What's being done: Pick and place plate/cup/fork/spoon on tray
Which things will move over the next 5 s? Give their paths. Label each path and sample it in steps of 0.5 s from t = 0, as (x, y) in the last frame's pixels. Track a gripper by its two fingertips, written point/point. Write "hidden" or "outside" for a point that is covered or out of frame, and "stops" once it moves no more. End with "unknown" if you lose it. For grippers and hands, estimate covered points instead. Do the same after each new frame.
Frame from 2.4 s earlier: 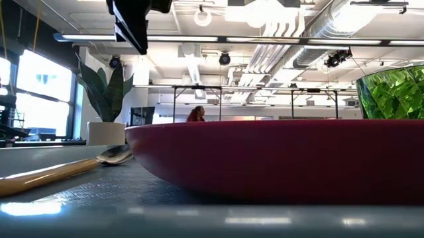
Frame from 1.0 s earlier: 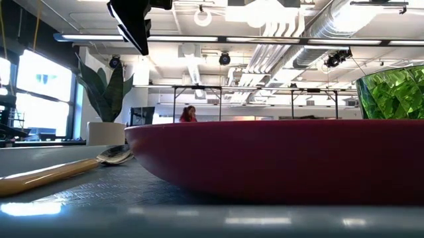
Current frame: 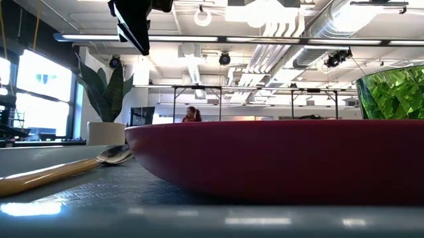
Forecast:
robot's left gripper: (147, 55)/(147, 51) (147, 55)/(147, 51) (147, 55)/(148, 51) (147, 55)/(148, 51) (148, 55)/(148, 51) (149, 56)/(149, 52) (149, 56)/(149, 52) (149, 56)/(150, 52) (151, 55)/(152, 51) (152, 55)/(153, 51) (162, 50)/(163, 46)

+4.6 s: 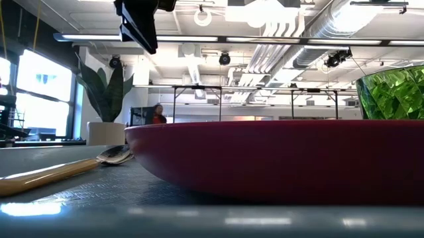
fork with peach handle: hidden hidden hidden (409, 15) (356, 34) (302, 54) (276, 52) (256, 45) (248, 69) (240, 93) (231, 118)
robot's left gripper: (154, 54)/(155, 50) (162, 50)/(163, 46) (163, 50)/(163, 46) (165, 52)/(165, 49) (168, 59)/(168, 56) (168, 66)/(169, 64) (167, 70)/(169, 68) (166, 72)/(168, 70) stops
robot's right gripper: outside outside outside outside (331, 35)/(333, 36) (291, 49)/(292, 50) (267, 50)/(268, 51) (256, 38)/(257, 39) (240, 53)/(241, 54) (233, 86)/(234, 86) (227, 113)/(228, 113)

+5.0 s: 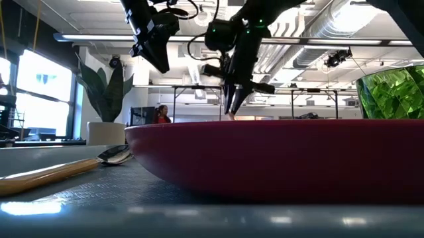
robot's right gripper: (227, 113)/(228, 113) (229, 137)/(231, 137) (231, 151)/(233, 152) (232, 156)/(234, 157) (224, 153)/(236, 155) (224, 146)/(235, 147) (226, 146)/(238, 147) (231, 153)/(242, 153) (219, 151)/(231, 153) (207, 148)/(219, 151) (210, 141)/(222, 145)

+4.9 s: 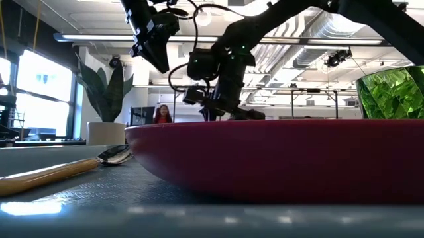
robot's left gripper: (165, 73)/(168, 71) (162, 74)/(165, 73) (156, 77)/(164, 74) (160, 74)/(168, 70) (191, 59)/(201, 49) (197, 33)/(206, 23) (207, 59)/(219, 49) (210, 92)/(223, 85) (211, 112)/(225, 107) (210, 131)/(224, 128) (208, 146)/(223, 145)
robot's right gripper: (210, 144)/(222, 148) (227, 131)/(239, 133) (241, 92)/(252, 94) (259, 56)/(269, 59) (272, 40)/(280, 44) (278, 44)/(285, 47) (284, 49)/(289, 51) stops

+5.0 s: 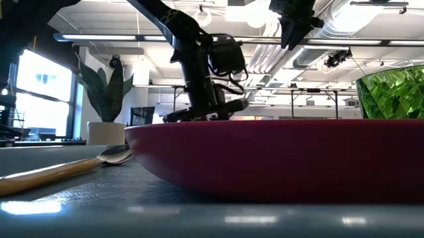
fork with peach handle: hidden hidden hidden hidden (201, 123) (181, 99) (154, 83) (130, 66) (106, 78) (94, 100) (87, 127)
robot's left gripper: (208, 146)/(223, 145) (203, 155)/(218, 155) (207, 157)/(212, 157) (207, 154)/(210, 154) (209, 131)/(213, 130) (188, 105)/(193, 104) (162, 96)/(169, 95) (143, 83)/(151, 81) (122, 90)/(131, 87) (112, 119)/(122, 116) (112, 143)/(123, 140)
robot's right gripper: (283, 49)/(289, 51) (283, 49)/(289, 51) (283, 49)/(289, 51) (283, 49)/(289, 51) (284, 49)/(289, 51) (286, 50)/(292, 51) (287, 50)/(294, 52) (295, 52)/(302, 53) (295, 52)/(302, 53) (292, 51)/(299, 52) (292, 51)/(298, 52)

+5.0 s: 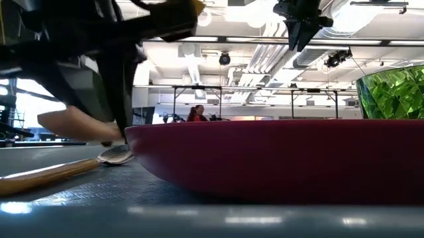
fork with peach handle: (87, 127) (81, 165) (82, 167) (84, 170) (86, 172) stops
dark red plate: (298, 161) (313, 162) stops
robot's left gripper: (112, 143)/(123, 140) (104, 170)/(117, 168) (105, 174)/(117, 171) (97, 177)/(119, 172) (97, 173)/(123, 168) (98, 168)/(124, 163) (105, 115)/(126, 110) (168, 15)/(179, 5) outside outside outside
robot's right gripper: (292, 51)/(298, 52) (292, 51)/(298, 52) (291, 51)/(298, 52) (291, 51)/(298, 52) (291, 51)/(298, 52) (291, 51)/(298, 52) (291, 51)/(297, 52) (290, 50)/(295, 52) (275, 43)/(281, 47) (246, 8)/(253, 16) outside

